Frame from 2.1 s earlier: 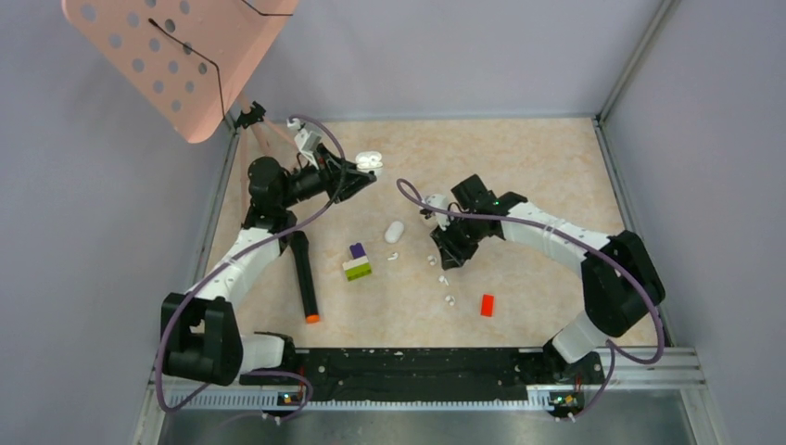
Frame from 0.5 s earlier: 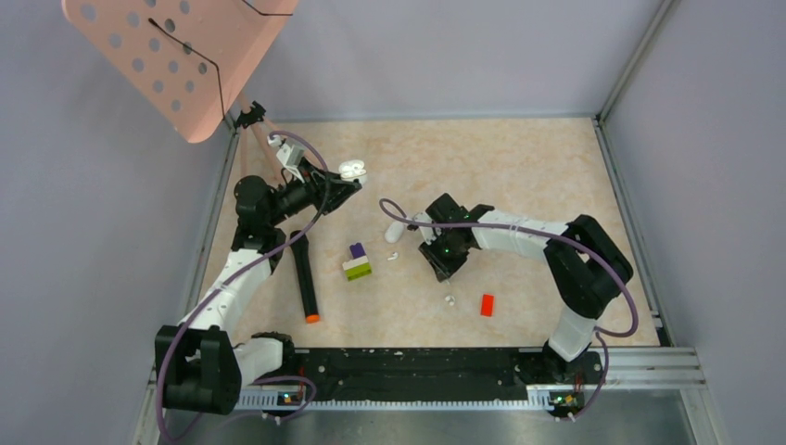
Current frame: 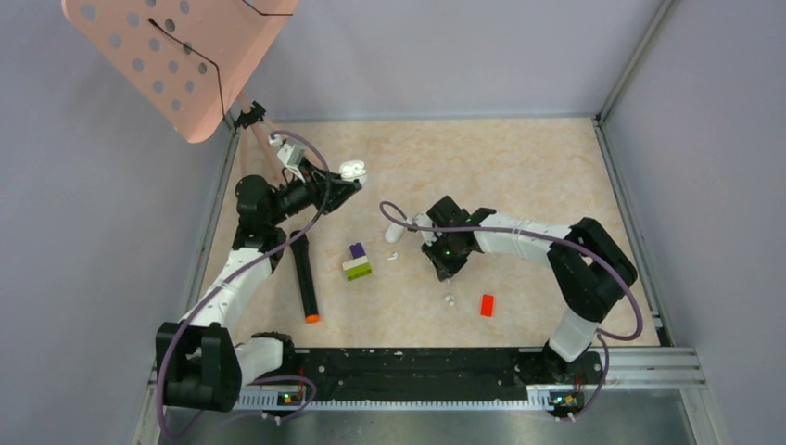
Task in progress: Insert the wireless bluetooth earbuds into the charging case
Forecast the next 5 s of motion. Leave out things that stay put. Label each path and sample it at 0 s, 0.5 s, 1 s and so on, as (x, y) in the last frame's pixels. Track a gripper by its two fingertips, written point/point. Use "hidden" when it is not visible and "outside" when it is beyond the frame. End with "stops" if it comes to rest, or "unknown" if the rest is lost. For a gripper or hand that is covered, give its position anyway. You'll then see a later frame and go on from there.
white charging case: (352, 171) (378, 162) (400, 155) (399, 152) (397, 143) stops
white earbud: (447, 280) hidden (413, 125) (403, 136) (399, 145) (398, 144) stops
robot's left gripper: (356, 180)/(360, 183) (378, 173)/(381, 178) (403, 163)/(404, 169) (403, 161)/(404, 168) (403, 152)/(404, 158) stops
robot's right gripper: (442, 276)/(444, 274) (429, 187)/(430, 186) (415, 124)/(416, 123) (404, 132)/(405, 130) (403, 135)/(404, 134) (407, 132)/(408, 130) (403, 139)/(406, 135) (401, 148)/(420, 124) (409, 145)/(427, 126) (406, 145)/(422, 127) (404, 146)/(420, 130)

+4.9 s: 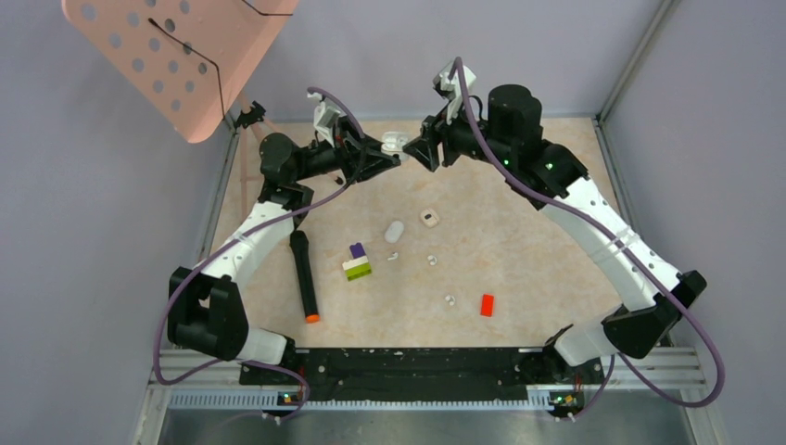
white charging case: (394, 144) (395, 145) (366, 138) (354, 143) (340, 145) (333, 147) (334, 149) (342, 149) (346, 145) (350, 141) (352, 140)
white earbud: (393, 148) (394, 148) (366, 140) (354, 145) (340, 148) (333, 150) (334, 151) (342, 151) (346, 147) (350, 143) (352, 142)
white earbud: (393, 256) (393, 256) (393, 256) (393, 256) (393, 256) (393, 256) (397, 253) (409, 242) hidden hidden (458, 282)
robot's left gripper: (399, 152)/(400, 159) (398, 152)/(399, 158) (371, 147)/(374, 150) (355, 152)/(359, 155) (344, 153)/(349, 155) (337, 157)/(342, 158) (336, 158)/(342, 159) (349, 156)/(353, 158) (355, 145)/(359, 148) stops
robot's right gripper: (406, 145)/(421, 129) (412, 140)/(428, 123) (428, 192)/(433, 189) (395, 247)/(405, 242) (388, 253)/(398, 249) (392, 255)/(401, 253) (394, 254)/(396, 253) (422, 210)/(423, 209) (455, 241)/(455, 240) (455, 266)/(454, 264) (455, 267)/(451, 260)

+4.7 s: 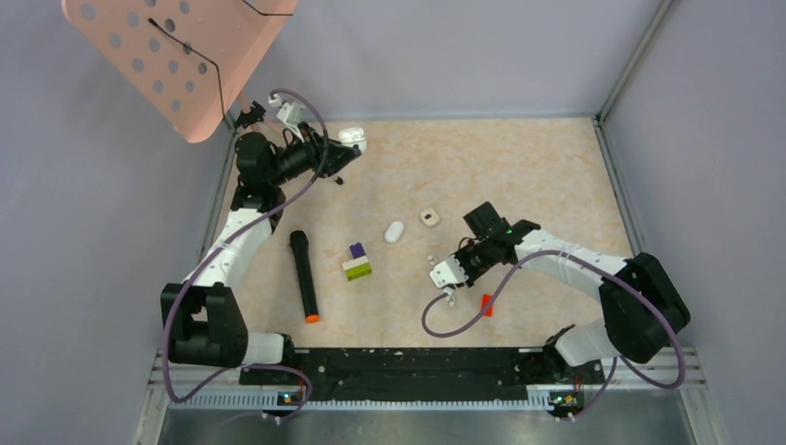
white charging case: (352, 139) (352, 140) (352, 143) (351, 143) (351, 143) (367, 146) (395, 153) (405, 155) stops
white earbud: (352, 141) (352, 143) (352, 145) (351, 145) (351, 145) (367, 149) (394, 156) hidden hidden hidden hidden
robot's left gripper: (355, 148)/(359, 150) (356, 149)/(360, 152) (356, 152)/(360, 154) (354, 152)/(359, 154) (354, 152)/(359, 154) (356, 153)/(360, 155) (394, 165)/(397, 169) (410, 164)/(412, 171) stops
robot's right gripper: (456, 271)/(453, 265) (452, 263)/(450, 255) (455, 278)/(455, 269) (456, 279)/(455, 271) (457, 278)/(457, 273) (459, 269)/(459, 266) (436, 151)/(439, 146) (416, 141)/(419, 136) (404, 155)/(406, 150) stops

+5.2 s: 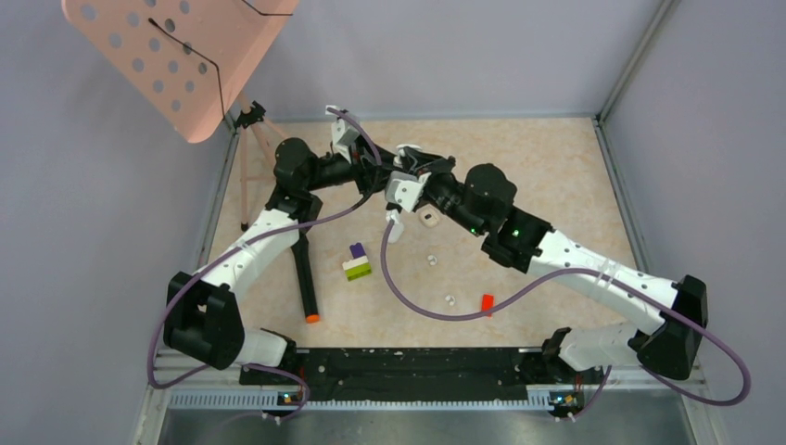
white charging case: (408, 155) (408, 157) (408, 159) (408, 159) (408, 160) (406, 168) (404, 173) (398, 165) (393, 163) (391, 167) (394, 171)
robot's left gripper: (410, 164)/(412, 171) (410, 167)/(412, 175) (410, 168)/(412, 176) (410, 168)/(412, 176) (410, 168)/(412, 176) (411, 172)/(412, 180) (411, 174)/(412, 183) (408, 172)/(410, 180) (395, 167)/(398, 173) (391, 170)/(394, 176) (393, 177)/(396, 184)
robot's right gripper: (402, 154)/(404, 149) (402, 165)/(407, 151) (402, 170)/(408, 150) (405, 171)/(410, 158) (409, 169)/(410, 162) (409, 151)/(412, 144) (406, 168)/(409, 163) (412, 177)/(414, 172) (455, 256)/(457, 253) (458, 269)/(462, 264) (448, 201)/(460, 183)

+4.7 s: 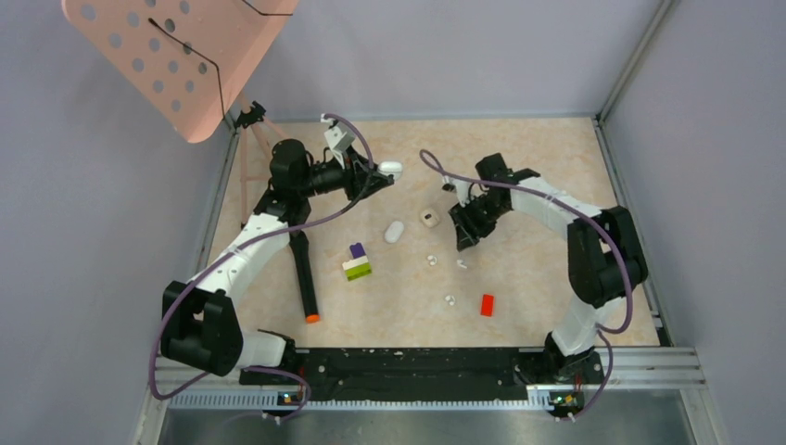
white charging case: (391, 168) (397, 174) (401, 178) (402, 175) (401, 173) (389, 171) (382, 171) (375, 172) stops
white earbud: hidden hidden hidden hidden (398, 176) (387, 173) (380, 174) (373, 174) stops
robot's left gripper: (390, 173)/(393, 179) (400, 178)/(402, 186) (402, 180)/(403, 189) (405, 181)/(406, 190) (405, 179)/(406, 186) (386, 179)/(389, 184) (374, 179)/(377, 184) stops
robot's right gripper: (459, 248)/(467, 241) (427, 188)/(435, 162) (407, 186)/(412, 167) (408, 168)/(414, 156) (418, 145)/(426, 130) (461, 232)/(466, 226) (461, 249)/(460, 238) (460, 263)/(455, 255) stops

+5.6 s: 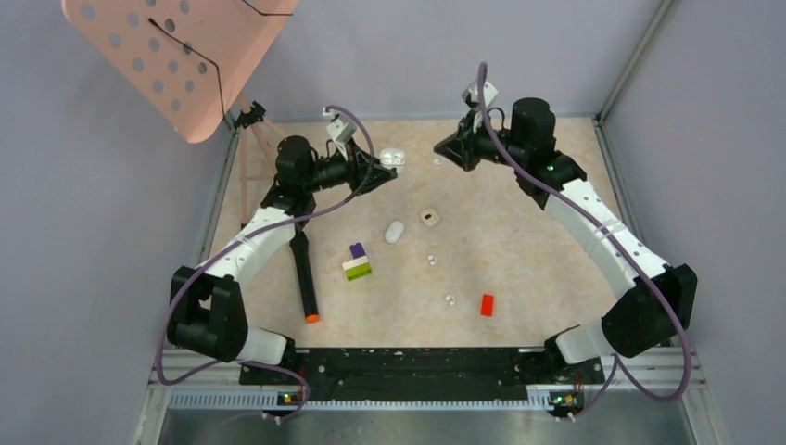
white charging case: (392, 159) (380, 140) (356, 150) (344, 161) (342, 172) (337, 175) (331, 172) (331, 171) (331, 172) (332, 177) (332, 184)
white earbud: (389, 161) (378, 143) (355, 152) (344, 164) (342, 175) (337, 178) (331, 174) (331, 174) (331, 174) (332, 180) (332, 187)
white earbud: (436, 160) (403, 157) (396, 141) (395, 140) hidden hidden hidden (395, 140) hidden hidden (398, 139)
robot's left gripper: (393, 168)/(396, 173) (381, 148)/(386, 152) (354, 154)/(360, 158) (345, 177)/(352, 181) (342, 188)/(348, 193) (336, 184)/(342, 189) (328, 180)/(335, 185) (329, 180)/(336, 185) (330, 181)/(336, 186) (329, 183)/(335, 188) (330, 193)/(337, 199)
robot's right gripper: (434, 148)/(435, 147) (443, 125)/(443, 124) (433, 165)/(439, 162) (393, 144)/(405, 135) (389, 143)/(398, 138) (389, 137)/(393, 135) (384, 129)/(394, 127) (380, 117)/(388, 118) (381, 133)/(388, 136) (383, 150)/(386, 152) (384, 130)/(391, 132)

